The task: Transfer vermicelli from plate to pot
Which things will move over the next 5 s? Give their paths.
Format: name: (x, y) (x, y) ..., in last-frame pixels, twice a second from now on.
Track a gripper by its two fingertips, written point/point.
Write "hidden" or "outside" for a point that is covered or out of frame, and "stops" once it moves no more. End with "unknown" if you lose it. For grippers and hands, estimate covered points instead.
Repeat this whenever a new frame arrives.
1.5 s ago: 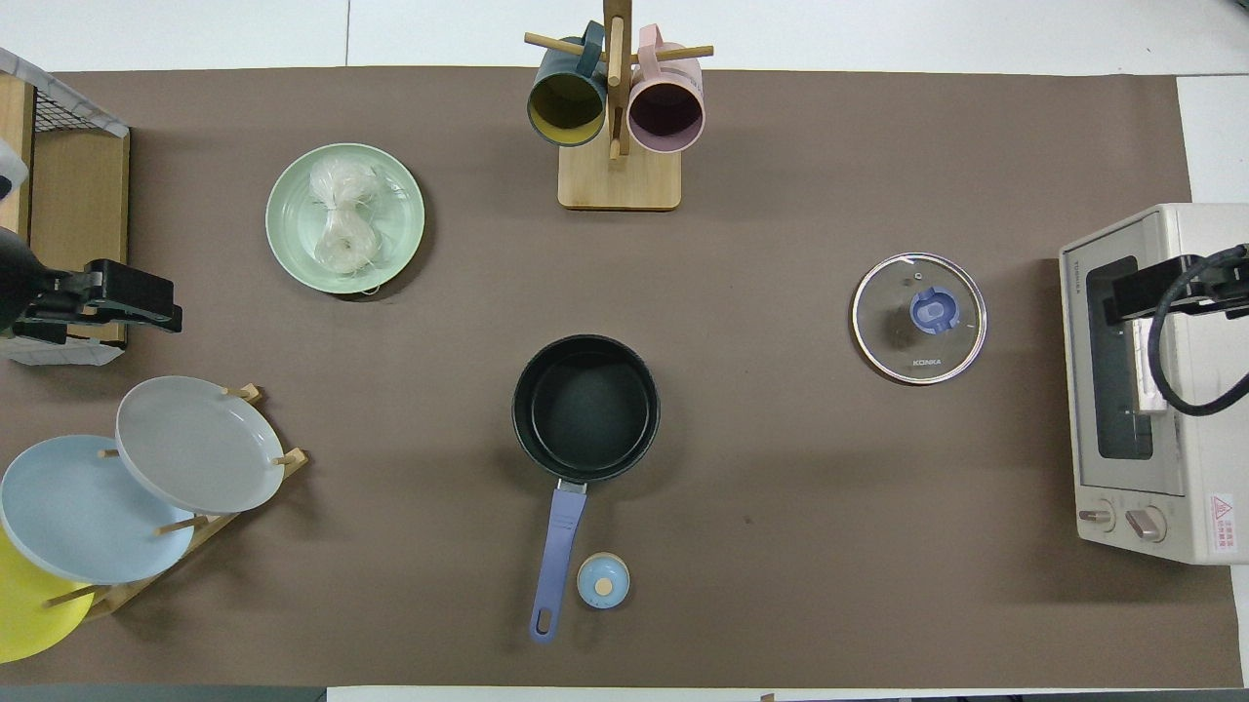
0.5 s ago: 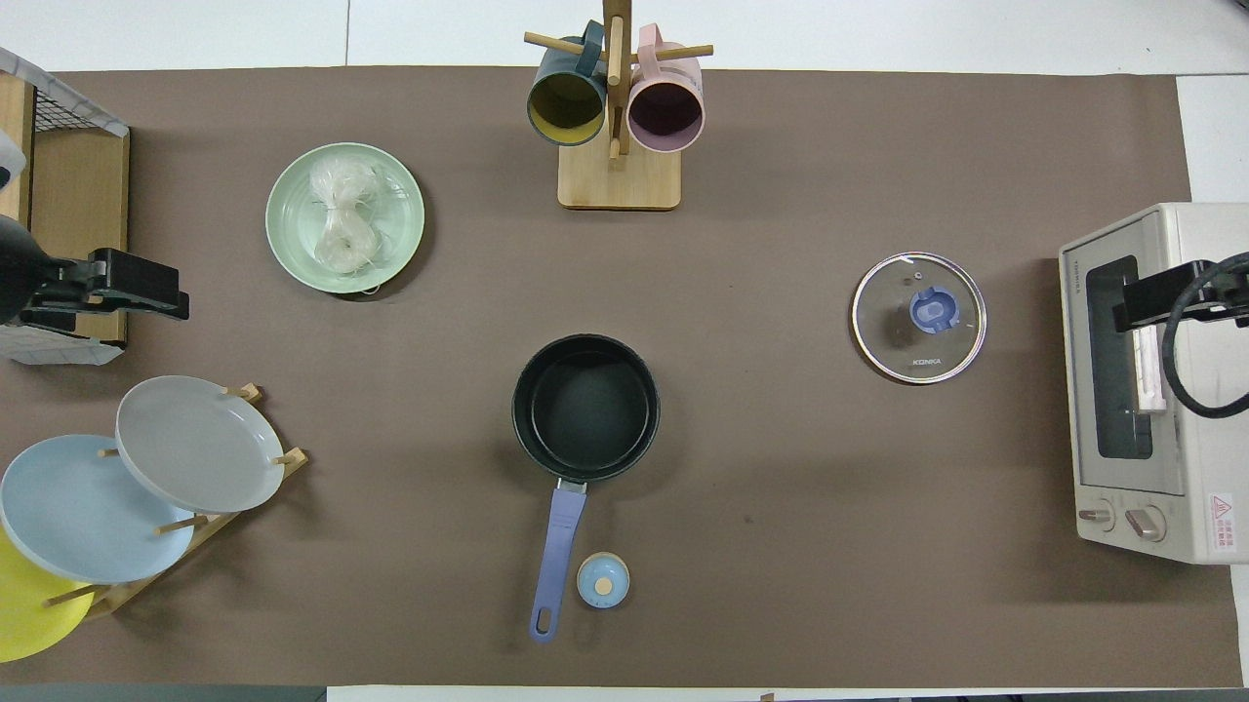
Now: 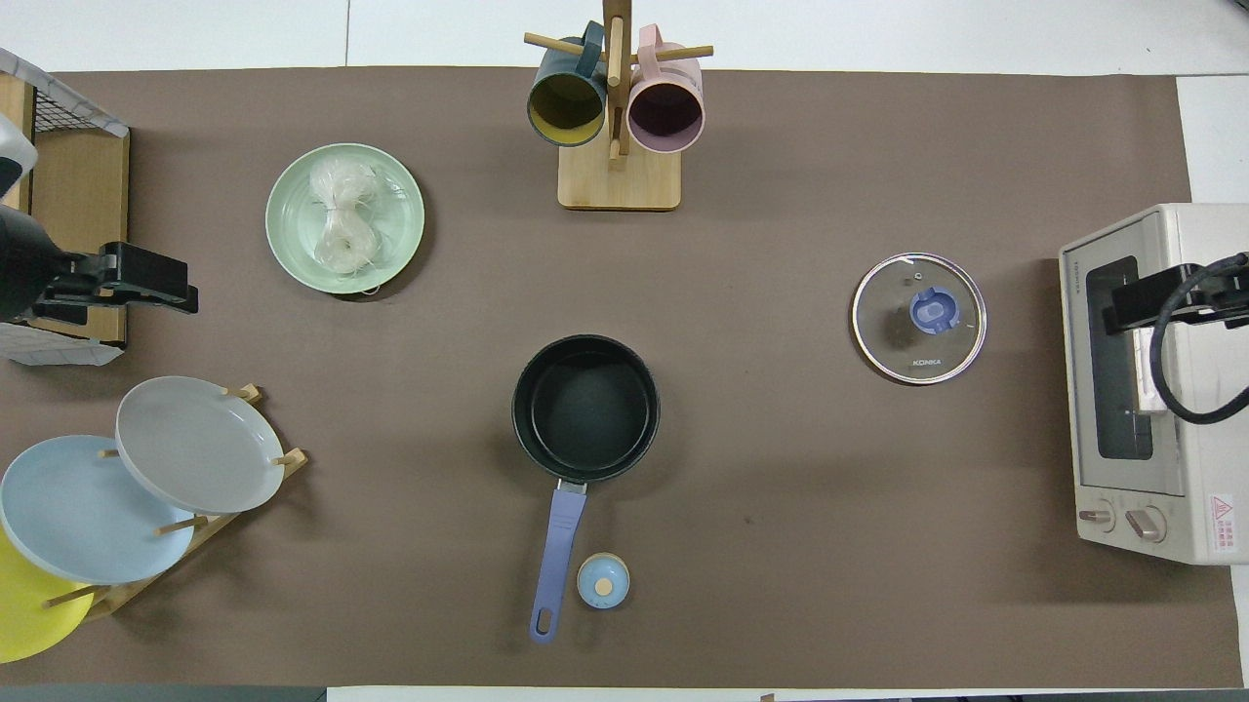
white vermicelli bundle: (345, 215) (345, 215) (345, 215) (345, 215) (345, 215) (345, 215) (332, 211) (312, 204) (500, 370) (584, 419) (589, 408)
robot's left gripper: (203, 288)/(101, 300) (269, 243)/(183, 254) (336, 210)/(263, 218) (363, 208)/(294, 204) (373, 223)/(307, 216) (365, 226)/(325, 221) (340, 216)/(323, 214) (315, 230)/(296, 232) (506, 376)/(485, 378) (586, 423)/(567, 425) (595, 405)/(578, 408)
robot's right gripper: (1217, 317)/(1105, 324) (1165, 317)/(1063, 328) (1031, 286)/(949, 300) (972, 292)/(902, 304) (966, 289)/(899, 307) (957, 297)/(893, 315) (956, 302)/(896, 322) (959, 303)/(899, 322) (956, 304)/(901, 322) (947, 307)/(906, 320) (952, 296)/(910, 310)

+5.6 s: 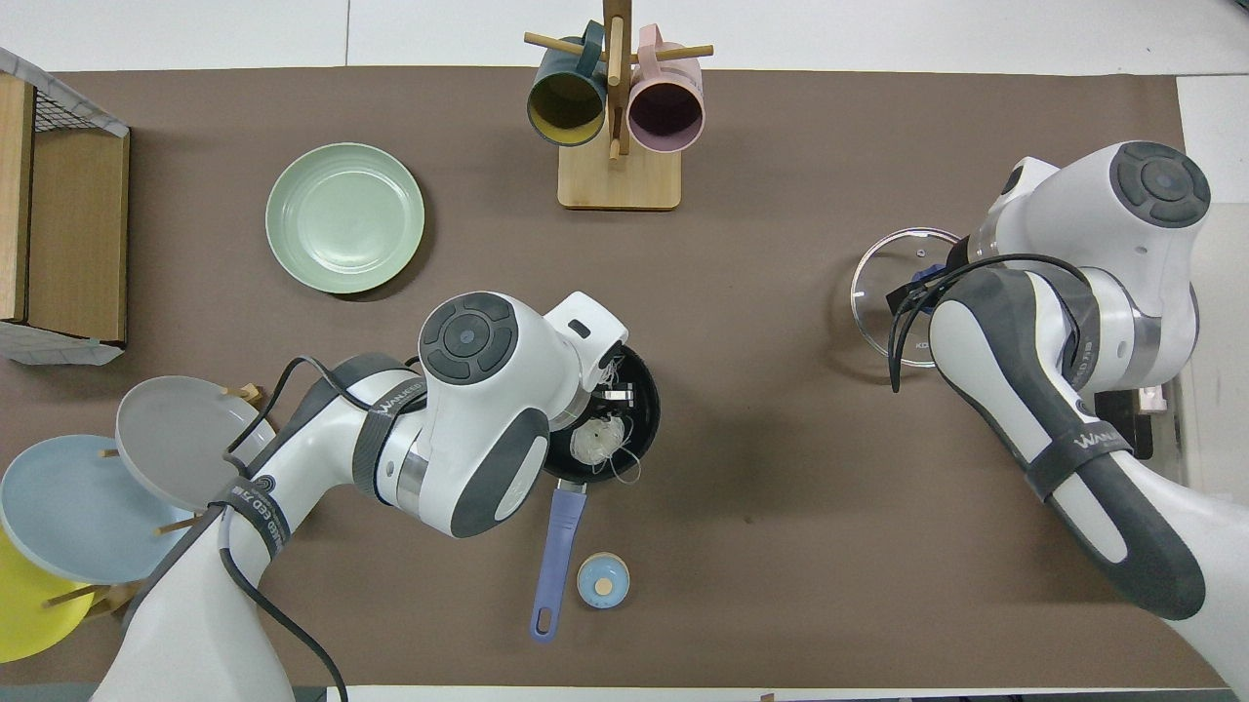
glass lid with blue knob: (921, 298) (879, 290) (738, 316) (591, 380) hidden hidden (584, 406) stops
robot's left gripper: (608, 406)/(576, 409) (504, 350)/(421, 357) (299, 309)/(211, 312) (235, 301)/(134, 302) (197, 297)/(89, 299) (201, 308)/(94, 312) (203, 321)/(95, 325) (206, 322)/(101, 329) (198, 319)/(91, 326) (193, 318)/(86, 326) (185, 315)/(78, 324)
robot's right gripper: (938, 287)/(895, 302) (904, 280)/(861, 294) (730, 328)/(683, 334) (609, 390)/(563, 390) (604, 399)/(561, 400) (604, 399)/(561, 398) (607, 399)/(564, 396) (603, 406)/(559, 402) (615, 402)/(546, 395) (715, 317)/(630, 312) (985, 284)/(875, 285)

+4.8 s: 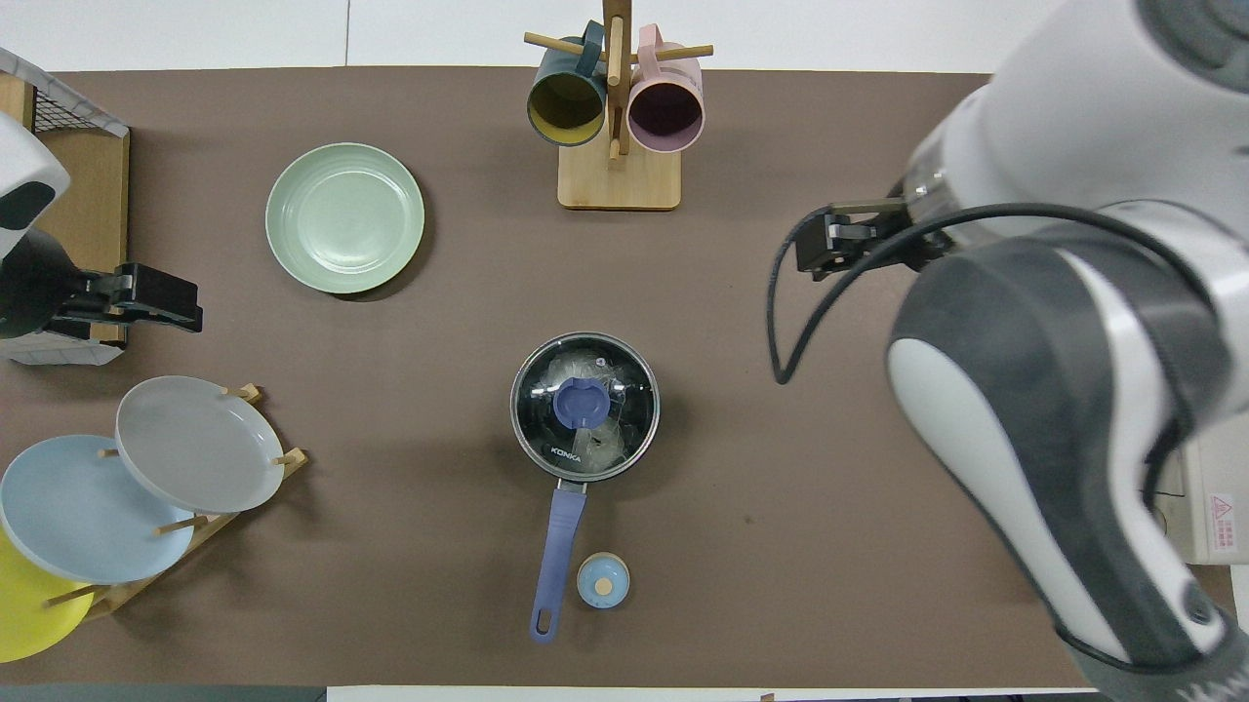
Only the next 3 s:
robot's right gripper: (901, 268)/(801, 270) (1059, 319)/(946, 322) (1101, 338)/(994, 342) (1112, 334)/(1006, 337) (1131, 334)/(1023, 334) (1148, 333)/(1039, 331) (1165, 330)/(1056, 325)

